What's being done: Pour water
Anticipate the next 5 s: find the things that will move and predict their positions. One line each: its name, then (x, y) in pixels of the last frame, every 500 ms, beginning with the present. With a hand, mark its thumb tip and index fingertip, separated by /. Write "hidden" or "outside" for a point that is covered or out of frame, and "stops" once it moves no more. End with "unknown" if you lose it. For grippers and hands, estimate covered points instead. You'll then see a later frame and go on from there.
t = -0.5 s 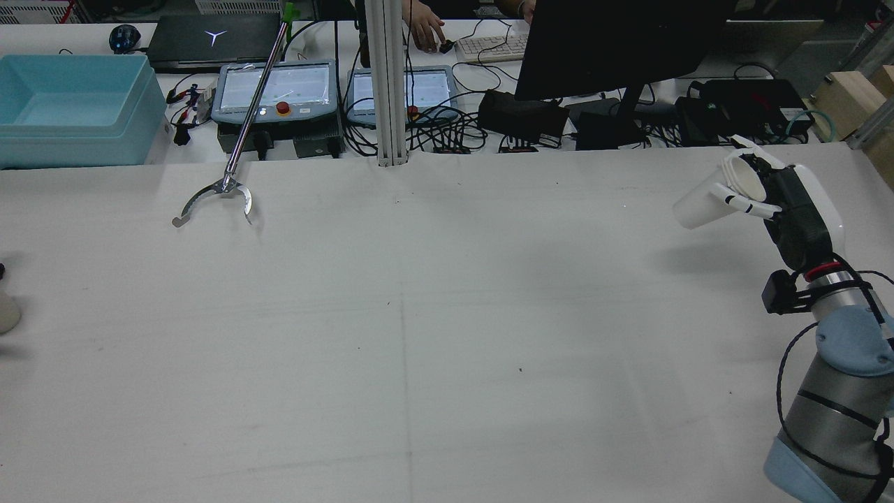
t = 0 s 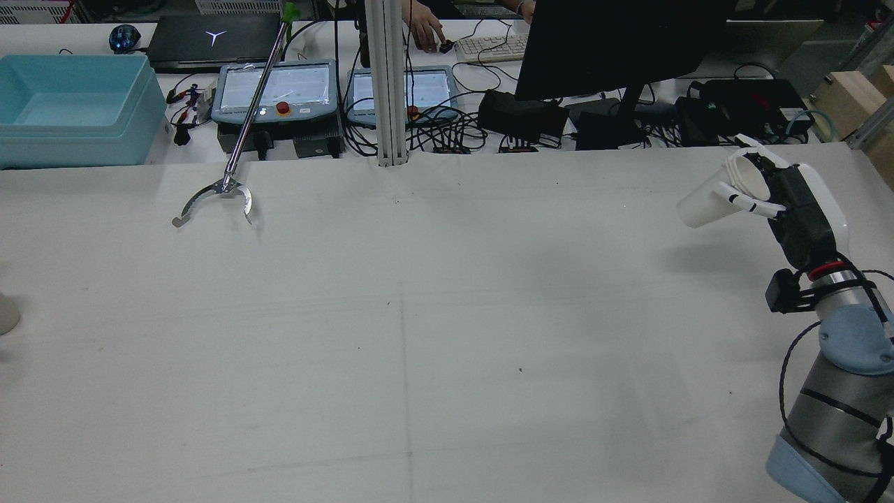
white paper cup: (724, 190) (715, 209) (707, 229) (712, 241) (724, 250) (735, 259) (734, 261) (730, 263) (725, 266) stops
five-fingered robot hand: (717, 187)/(736, 137) (706, 206)/(726, 159) (695, 225)/(716, 180) (700, 237)/(718, 194) (713, 248)/(727, 204) (725, 258)/(735, 214) (716, 256)/(737, 215) (711, 257)/(737, 215) (707, 259)/(741, 209) (703, 249)/(748, 186) (722, 205)/(773, 136)

